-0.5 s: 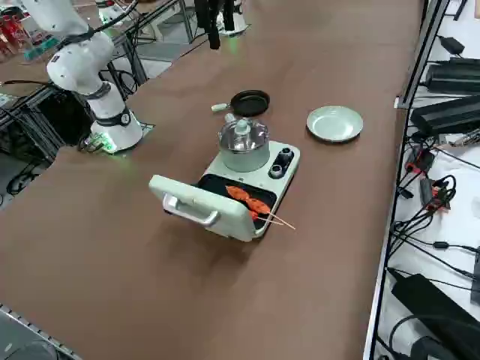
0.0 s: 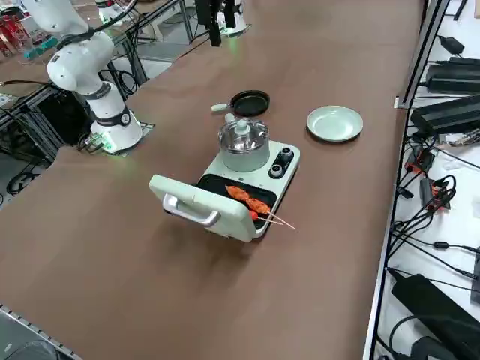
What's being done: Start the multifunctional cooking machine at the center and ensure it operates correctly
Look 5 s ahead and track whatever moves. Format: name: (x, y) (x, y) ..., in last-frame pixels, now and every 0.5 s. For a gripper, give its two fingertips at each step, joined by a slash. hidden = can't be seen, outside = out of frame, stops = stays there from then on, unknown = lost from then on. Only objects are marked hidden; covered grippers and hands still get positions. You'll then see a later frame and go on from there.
gripper: (216, 47)/(232, 30) (232, 69)/(246, 52) (263, 103)/(279, 86) (275, 126)/(293, 112) (279, 141)/(298, 130) (281, 148)/(298, 139) (282, 151)/(298, 143) (281, 154)/(297, 146) (282, 155)/(295, 148) (281, 156)/(294, 150) (282, 157)/(293, 151)

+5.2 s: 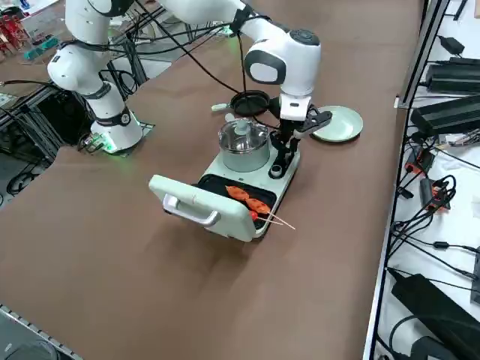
gripper: (283, 157)/(292, 152) (284, 157)/(291, 151) (286, 158)/(289, 150) (288, 157)/(286, 149) (290, 156)/(284, 149) (297, 154)/(288, 144) (312, 126)/(299, 109) (292, 95)/(293, 76) (261, 66)/(273, 48) (224, 62)/(240, 43) (216, 55)/(232, 36)

